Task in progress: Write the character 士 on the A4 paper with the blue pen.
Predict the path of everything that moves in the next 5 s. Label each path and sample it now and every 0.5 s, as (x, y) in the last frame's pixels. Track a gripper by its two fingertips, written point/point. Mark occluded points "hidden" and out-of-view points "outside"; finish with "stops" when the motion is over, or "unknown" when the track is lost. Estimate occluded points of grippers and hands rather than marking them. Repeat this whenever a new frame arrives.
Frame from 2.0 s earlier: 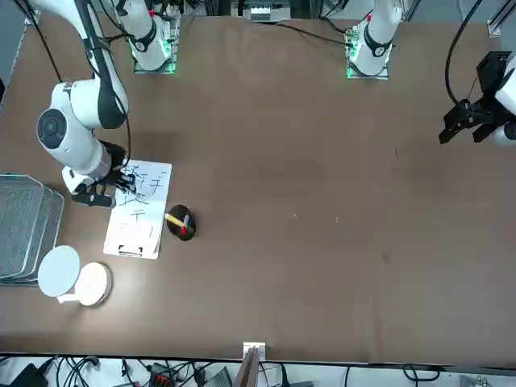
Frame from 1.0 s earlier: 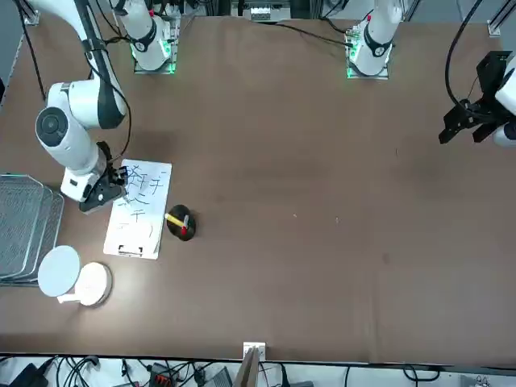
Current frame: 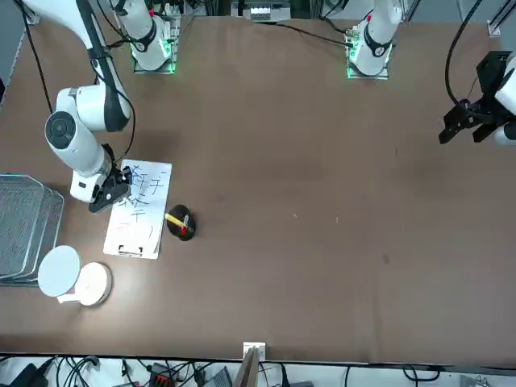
blue pen: (127, 195) (127, 195) (129, 194) (133, 192) (134, 189) (135, 186) (134, 185) (133, 185) (124, 187) (125, 191) (139, 195)
left gripper: (126, 198)/(131, 193) (126, 198)/(131, 193) (127, 197)/(132, 193) (131, 194)/(136, 190) (132, 191)/(137, 187) (133, 188)/(138, 184) (132, 187)/(138, 183) (132, 186)/(137, 182) (121, 189)/(128, 185) (121, 192)/(129, 188) (133, 195)/(143, 191)

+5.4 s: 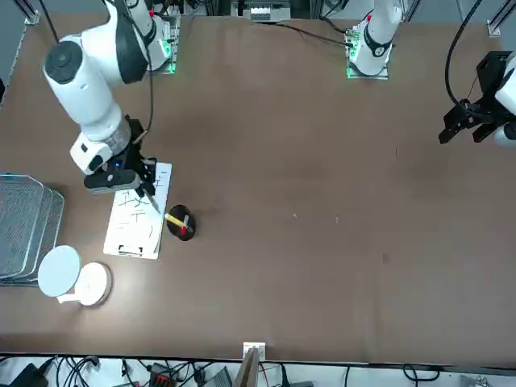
blue pen: (150, 198) (162, 206) (173, 213) (174, 215) (175, 217) stops
left gripper: (143, 197)/(153, 193) (155, 204)/(164, 201) (167, 211)/(176, 208) (168, 213)/(177, 209) (169, 215)/(178, 211) (170, 216)/(179, 213) (168, 219)/(183, 214) (150, 213)/(170, 210) (128, 205)/(150, 206) (106, 197)/(131, 202) (65, 159)/(91, 169)

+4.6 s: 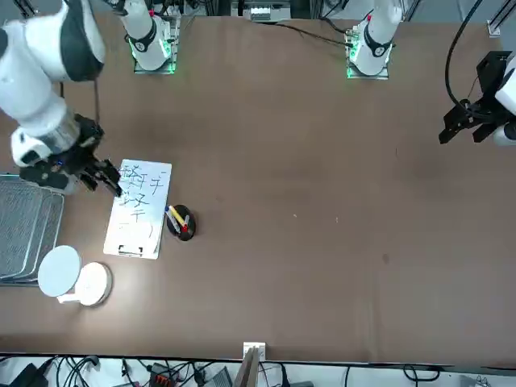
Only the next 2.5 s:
left gripper: (94, 190)/(120, 196) (55, 149)/(81, 160) (26, 127)/(57, 131) (26, 129)/(59, 133) (26, 132)/(61, 134) (27, 134)/(62, 135)

